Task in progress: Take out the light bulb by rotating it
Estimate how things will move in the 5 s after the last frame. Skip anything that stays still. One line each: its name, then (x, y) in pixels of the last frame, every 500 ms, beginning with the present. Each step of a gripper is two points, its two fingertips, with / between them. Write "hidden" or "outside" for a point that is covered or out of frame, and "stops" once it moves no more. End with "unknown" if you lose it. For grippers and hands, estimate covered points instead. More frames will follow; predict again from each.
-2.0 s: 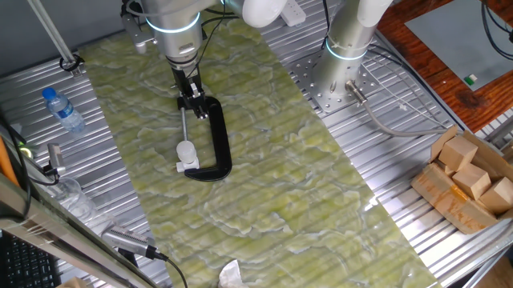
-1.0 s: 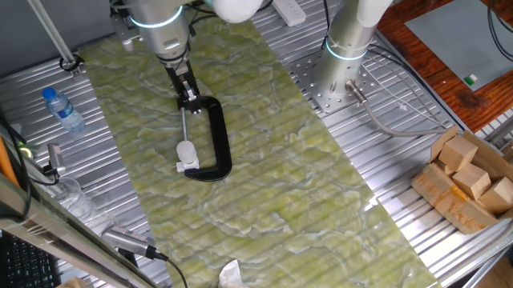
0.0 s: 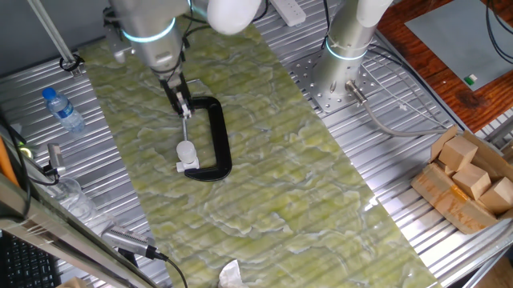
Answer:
left gripper: (186, 118)/(180, 99) (180, 139)/(174, 120) (176, 148)/(170, 128) (179, 147)/(172, 128) (179, 154)/(173, 134) (179, 162)/(173, 141) (180, 164)/(174, 143) stops
right gripper: outside outside outside outside outside outside outside outside (501, 77)/(499, 74) (492, 74)/(490, 70) (486, 74)/(483, 71)

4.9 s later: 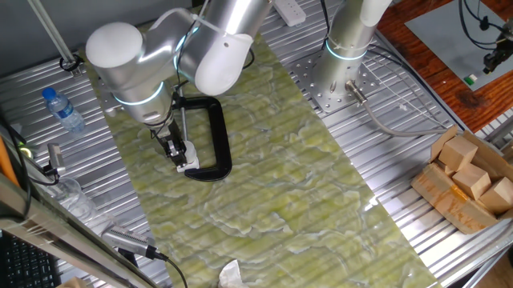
left gripper: (182, 166)/(176, 146) (181, 166)/(176, 145) (182, 164)/(176, 144) (184, 166)/(178, 145) (186, 166)/(180, 145) (189, 165)/(181, 145) (190, 164)/(182, 145) (191, 163)/(183, 146) (192, 161)/(183, 146) (194, 158)/(182, 148) (196, 156)/(180, 149)

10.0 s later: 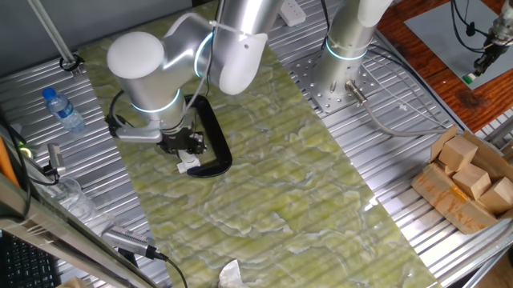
left gripper: (198, 152)/(179, 152) (197, 150)/(179, 153) (196, 149)/(179, 154) (201, 152)/(175, 150) (202, 158)/(178, 146) (198, 164)/(183, 145) (196, 166)/(185, 145) (196, 166)/(185, 145) (195, 166)/(185, 146) (194, 163)/(185, 147) (194, 161)/(184, 148)

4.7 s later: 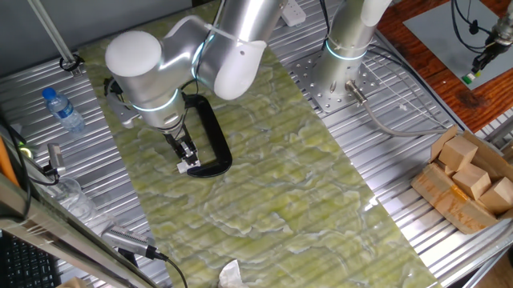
left gripper: (193, 162)/(185, 147) (195, 160)/(183, 148) (196, 157)/(181, 149) (197, 154)/(179, 151) (198, 153)/(179, 152) stops
right gripper: (475, 73)/(472, 70) (486, 72)/(482, 69) (495, 72)/(490, 68) outside outside outside outside outside outside outside outside

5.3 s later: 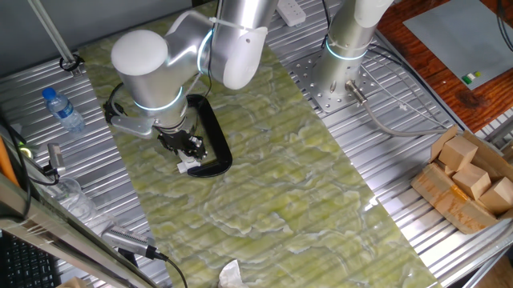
left gripper: (201, 157)/(178, 148) (198, 161)/(181, 146) (197, 164)/(183, 145) (196, 164)/(184, 145) (195, 162)/(185, 147) (195, 160)/(184, 147) (197, 157)/(182, 148) (197, 154)/(180, 149) (196, 151)/(178, 150) stops

